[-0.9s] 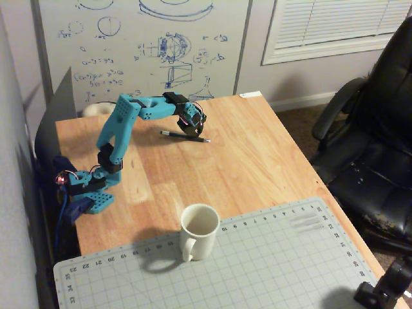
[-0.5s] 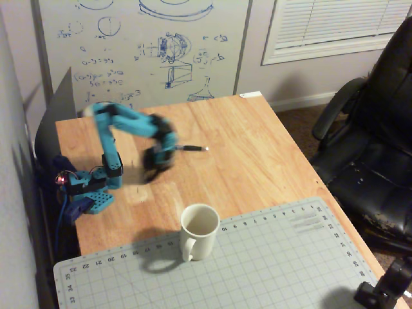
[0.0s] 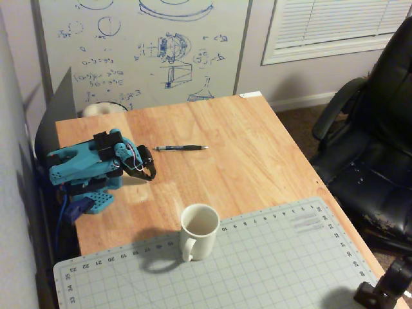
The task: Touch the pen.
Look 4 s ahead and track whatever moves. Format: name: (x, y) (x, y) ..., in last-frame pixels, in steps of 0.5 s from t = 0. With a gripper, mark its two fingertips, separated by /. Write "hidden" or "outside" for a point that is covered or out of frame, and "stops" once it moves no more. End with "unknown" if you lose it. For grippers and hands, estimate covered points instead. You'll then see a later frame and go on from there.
robot gripper: (153, 180)/(150, 180) (153, 180)/(150, 180) (157, 176)/(154, 176) (176, 160)/(174, 160) (196, 143)/(194, 144) (204, 146)/(201, 146) (198, 145)/(195, 145) stops

